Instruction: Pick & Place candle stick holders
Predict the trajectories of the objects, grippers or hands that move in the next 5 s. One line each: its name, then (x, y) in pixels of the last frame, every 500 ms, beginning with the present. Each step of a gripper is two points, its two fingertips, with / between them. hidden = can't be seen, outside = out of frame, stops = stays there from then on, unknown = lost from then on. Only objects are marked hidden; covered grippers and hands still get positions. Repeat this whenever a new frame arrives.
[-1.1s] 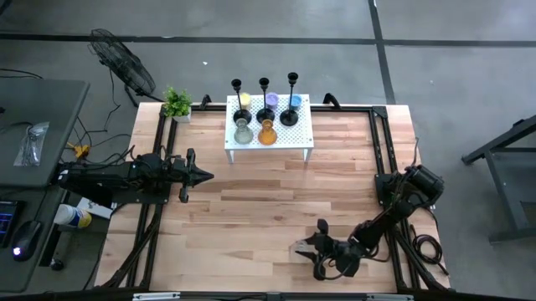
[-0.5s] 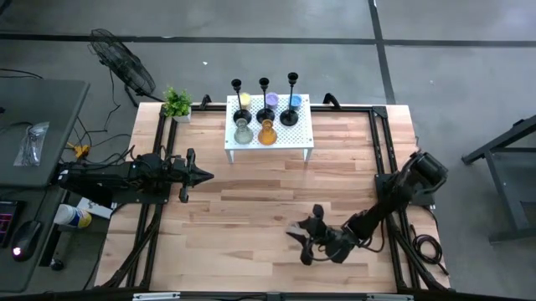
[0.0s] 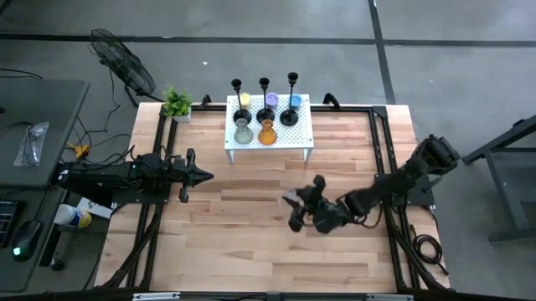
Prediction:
clear glass candle holder: (289, 200) (290, 164) (293, 136) (293, 130) stops
robot's right gripper: (283, 198)/(287, 192) (286, 159)/(291, 155) (290, 129)/(295, 126) (288, 125)/(293, 122) (287, 122)/(293, 120) (287, 122)/(293, 120) (286, 124)/(293, 120) (282, 128)/(294, 122) (292, 144)/(303, 134) (314, 182)/(318, 170) (327, 190)/(327, 178)

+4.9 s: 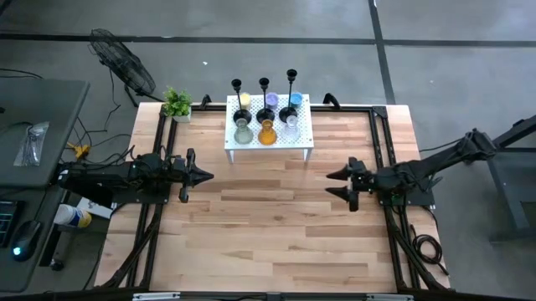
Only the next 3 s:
robot's right gripper: (325, 189)/(325, 177) (331, 191)/(329, 180) (334, 187)/(331, 175) (338, 183)/(335, 171) stops

